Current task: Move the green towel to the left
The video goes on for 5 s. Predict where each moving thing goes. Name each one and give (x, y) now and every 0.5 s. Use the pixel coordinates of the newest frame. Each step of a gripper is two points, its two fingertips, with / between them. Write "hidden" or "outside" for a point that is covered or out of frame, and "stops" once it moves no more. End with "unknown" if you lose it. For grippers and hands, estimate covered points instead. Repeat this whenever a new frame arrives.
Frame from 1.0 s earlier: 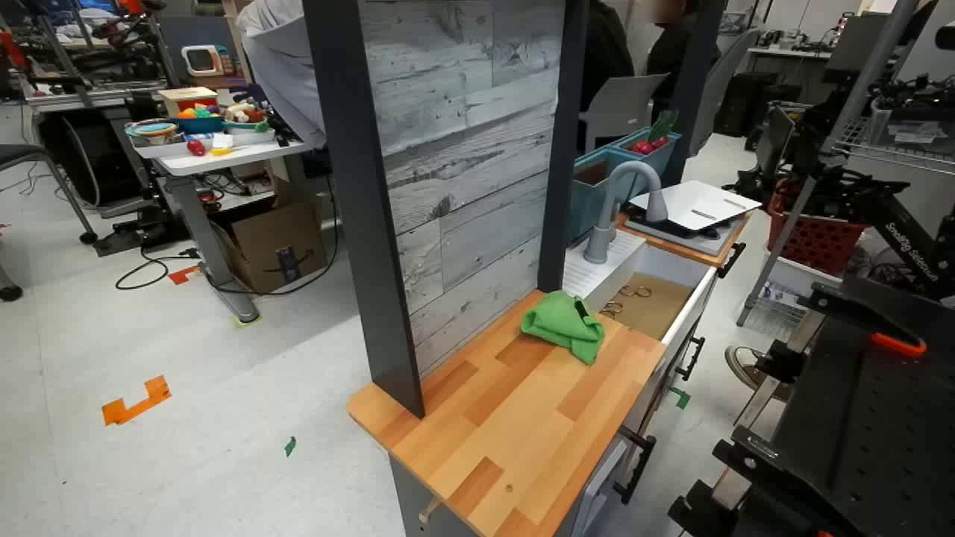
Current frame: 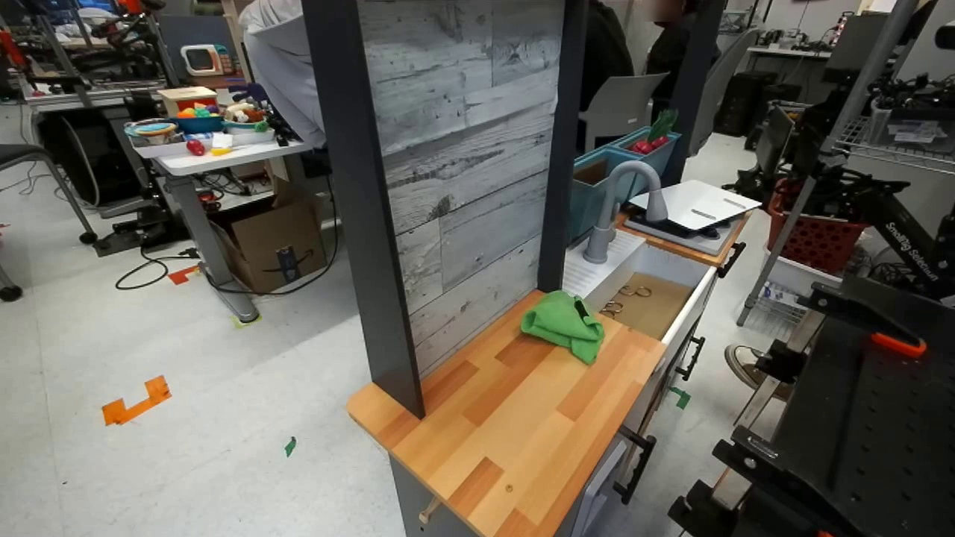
green towel: (563, 327) (563, 327) (563, 327) (563, 327) (563, 327) (563, 327) (564, 328) (561, 334) (543, 359) (506, 403) (507, 401)
gripper: (801, 6)/(704, 2) (670, 173)/(598, 169) (670, 250)/(608, 251) (664, 249)/(603, 250) (647, 264)/(588, 266) (613, 301)/(560, 307) (600, 324)/(549, 332) (597, 338)/(547, 349) (574, 368)/(525, 390) (540, 405)/(488, 440) (556, 369)/(504, 404)

